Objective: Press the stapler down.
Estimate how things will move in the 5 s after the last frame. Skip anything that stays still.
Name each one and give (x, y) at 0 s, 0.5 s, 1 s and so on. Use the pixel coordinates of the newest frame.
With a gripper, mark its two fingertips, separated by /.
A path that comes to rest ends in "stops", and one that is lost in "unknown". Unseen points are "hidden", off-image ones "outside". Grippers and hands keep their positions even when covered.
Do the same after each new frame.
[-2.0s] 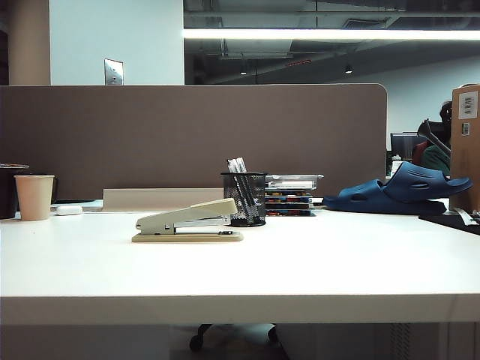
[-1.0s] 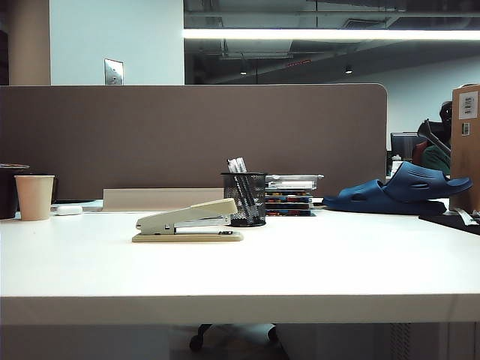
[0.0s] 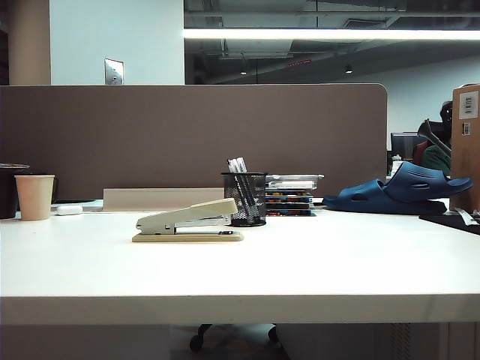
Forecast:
robot's right gripper: outside outside outside outside (316, 45)/(316, 45) (267, 97)/(267, 97) (239, 138)/(239, 138) (225, 161)/(225, 161) (222, 177)/(222, 177) (224, 194)/(224, 194) (225, 196)/(225, 196)

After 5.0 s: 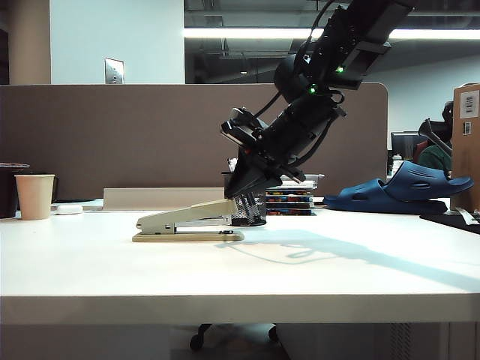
robot's right gripper: (225, 196)/(225, 196) (226, 206)/(226, 206) (226, 209)/(226, 209) (226, 209)/(226, 209) (226, 210)/(226, 210) (227, 228)/(227, 228) (234, 241)/(234, 241) (229, 190)/(229, 190) (273, 90)/(273, 90) outside outside

